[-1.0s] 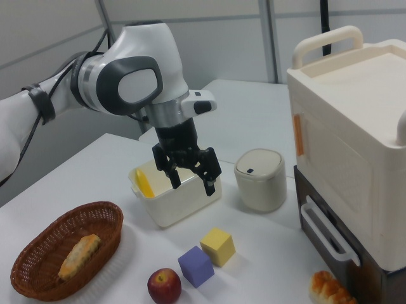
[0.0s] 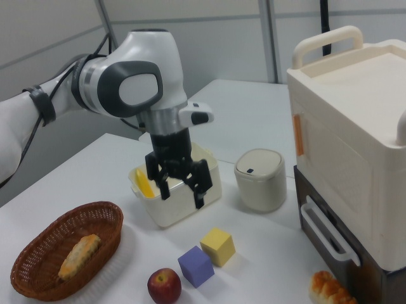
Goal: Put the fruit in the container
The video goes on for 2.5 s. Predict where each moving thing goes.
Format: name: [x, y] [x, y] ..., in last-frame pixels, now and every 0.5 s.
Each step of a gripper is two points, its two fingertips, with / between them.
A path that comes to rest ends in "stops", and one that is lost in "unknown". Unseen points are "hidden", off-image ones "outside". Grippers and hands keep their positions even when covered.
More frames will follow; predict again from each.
red apple: [164, 286] [164, 286] [164, 286] [163, 269] [162, 230] [161, 163]
gripper: [199, 208]/[168, 200] [181, 250]/[150, 241] [172, 286]/[143, 275] [168, 289]/[144, 281] [169, 229]/[147, 223] [168, 165]/[151, 156]

